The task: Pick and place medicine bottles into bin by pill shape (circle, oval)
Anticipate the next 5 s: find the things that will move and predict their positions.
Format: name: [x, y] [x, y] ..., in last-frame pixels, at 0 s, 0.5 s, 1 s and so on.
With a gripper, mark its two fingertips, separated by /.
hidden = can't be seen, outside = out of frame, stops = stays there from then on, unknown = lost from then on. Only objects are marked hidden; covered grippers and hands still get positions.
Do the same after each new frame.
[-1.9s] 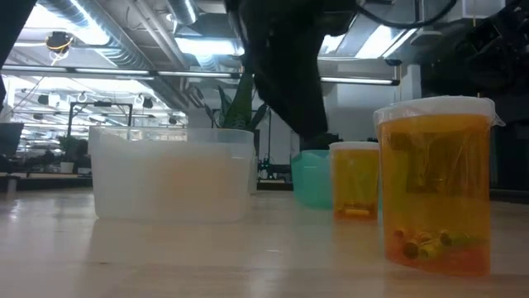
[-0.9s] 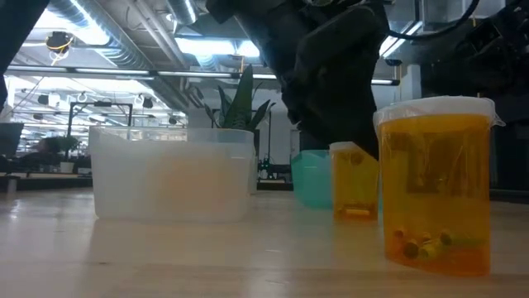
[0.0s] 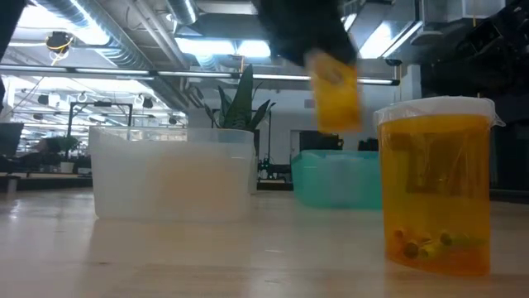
small amber pill bottle: [335, 91] [239, 42] [212, 82] [217, 114] [221, 146] [218, 170] [213, 176] stops
robot's left gripper: [342, 82]/[353, 67] [246, 6]/outside [229, 65]/[222, 57] [222, 99]/[214, 91] [235, 133]/[232, 130] [234, 139]/[234, 137] [238, 133]/[238, 129] outside outside [370, 93]/[390, 61] [361, 183]/[379, 190]

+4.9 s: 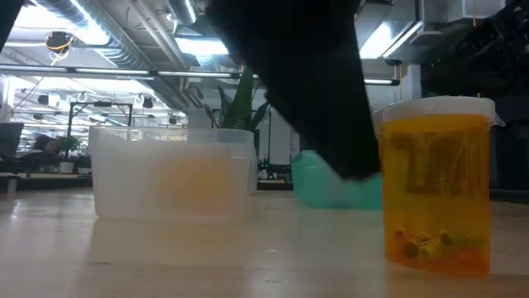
amber bottle with oblong pills: [436, 185] [443, 186] [453, 186] [455, 185] [309, 32] [203, 18] [170, 135] [175, 172] [181, 173] [186, 174] [192, 175]
robot's left gripper: [350, 175]/[363, 178] [423, 158]/[466, 153] [450, 173]/[506, 174] [462, 169]/[500, 171] outside [220, 23]/[208, 2] [189, 130]/[180, 123] [186, 165]/[176, 164] [215, 128]/[203, 121] [245, 11]/outside [204, 4]/outside

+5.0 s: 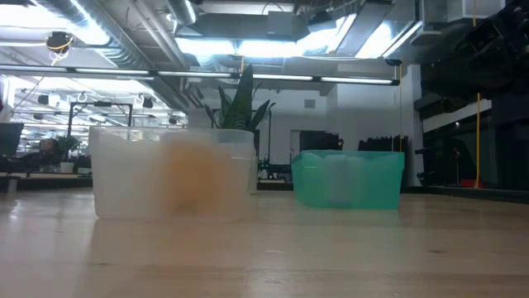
robot's left gripper: [204, 4]/outside [162, 24]/[154, 1] [149, 46]/[140, 28] [149, 67]/[145, 54] [152, 92]/[151, 82] stops

